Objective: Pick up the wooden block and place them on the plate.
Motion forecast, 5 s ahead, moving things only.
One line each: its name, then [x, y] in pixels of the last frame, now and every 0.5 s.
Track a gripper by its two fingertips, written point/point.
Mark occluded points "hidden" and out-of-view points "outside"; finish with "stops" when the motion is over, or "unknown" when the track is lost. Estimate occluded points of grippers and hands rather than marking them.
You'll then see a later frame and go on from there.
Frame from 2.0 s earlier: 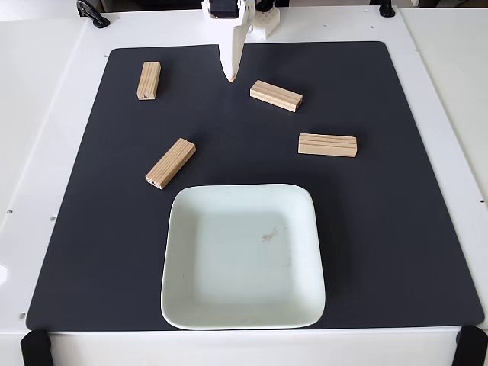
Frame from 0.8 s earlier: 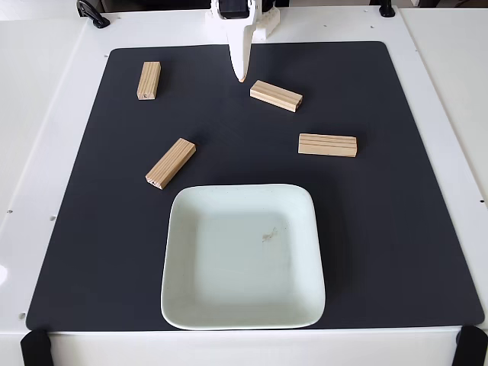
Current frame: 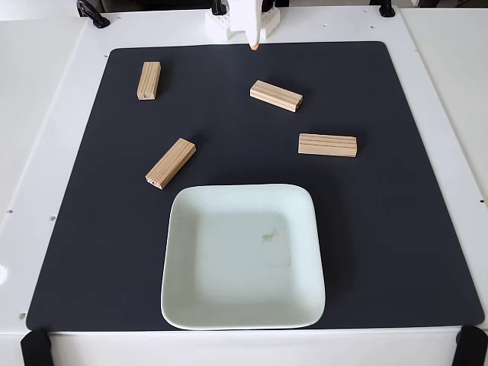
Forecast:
gripper: [254, 57]/[254, 57] [275, 14]/[275, 14] [299, 86]/[299, 86] [320, 110]/[320, 110] [322, 110]/[324, 132] [322, 116]/[324, 139] [322, 121]/[324, 144] [322, 133]/[324, 156] [318, 139]/[320, 163] [323, 144]/[325, 167] [323, 144]/[324, 153]

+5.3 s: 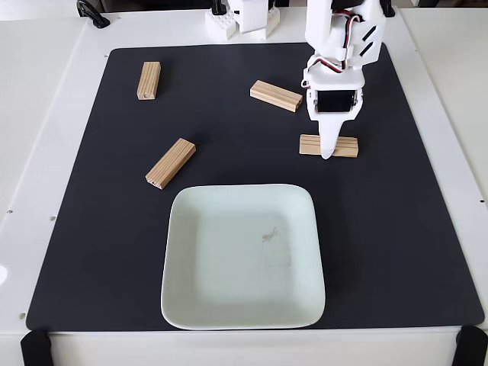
wooden block with dark grain: [329, 146] hidden hidden hidden [232, 194] [222, 220] [223, 222] [226, 246] [226, 257] [231, 278] [235, 295]
gripper: [323, 144]/[324, 153] [377, 71]/[384, 73] outside [228, 107]/[224, 102] [231, 205]/[229, 211] [222, 220]/[220, 227] [221, 224]/[219, 230] [224, 247]/[222, 254] [225, 258]/[223, 266] [225, 259]/[222, 269] [233, 260]/[230, 280]

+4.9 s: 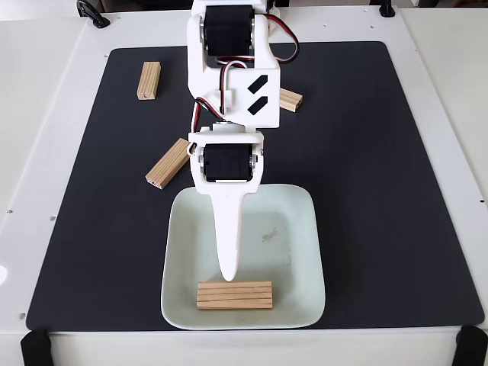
gripper: [233, 260]/[230, 280] [233, 250]/[233, 251] [267, 157]/[267, 158] [256, 91]/[256, 91] [261, 57]/[261, 58] [266, 66]/[266, 66] [271, 75]/[271, 75] [272, 77]/[262, 89] [278, 74]/[259, 101] [275, 78]/[256, 107] [277, 84]/[259, 113]

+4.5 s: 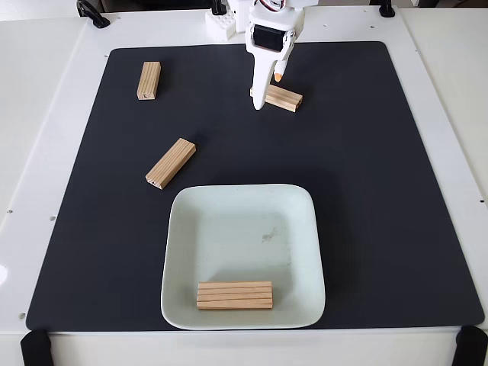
wooden block with light grain: [276, 96] [276, 96] [276, 96] [276, 96] [276, 96] [276, 96] [276, 97] [278, 91] [286, 52] [271, 32] [231, 90]
gripper: [275, 78]/[256, 107] [277, 84]/[259, 113] [276, 85]/[257, 115] [278, 85]/[259, 114] [278, 87]/[259, 116] [278, 90]/[258, 119] [278, 92]/[273, 99] [279, 91]/[274, 99] [294, 63]/[290, 67] [276, 17]/[274, 10] [237, 124]/[234, 123]

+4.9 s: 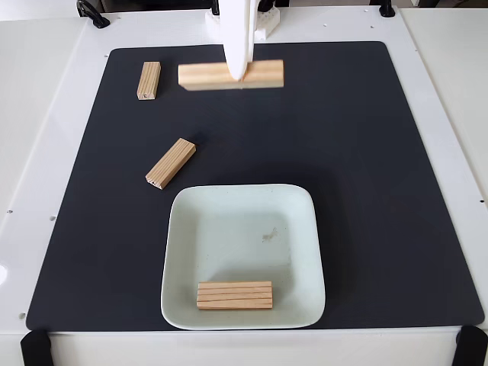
wooden block with light grain: [231, 75] [232, 153] [232, 231] [237, 254] [252, 256] [255, 256] [261, 278] [265, 292] stops
gripper: [240, 94]/[237, 90] [223, 204]/[222, 209] [237, 243]/[236, 249] [244, 255]/[245, 261] [263, 256]/[265, 263] [261, 257]/[263, 264] [261, 258]/[266, 276] [258, 256]/[259, 257] [262, 174]/[262, 175] [232, 99]/[232, 99] [200, 94]/[200, 94]

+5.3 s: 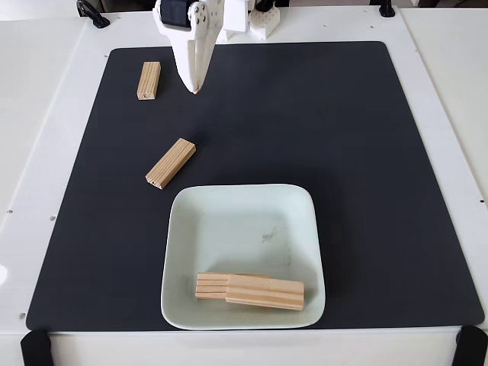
gripper: [194, 92]/[194, 93] [176, 70]/[176, 70] [156, 60]/[156, 60] [161, 53]/[161, 53] [154, 52]/[154, 52] [143, 56]/[142, 56] [150, 61]/[107, 56] [156, 64]/[111, 60] [163, 70]/[122, 65] [165, 78]/[124, 75] [165, 79]/[125, 75]

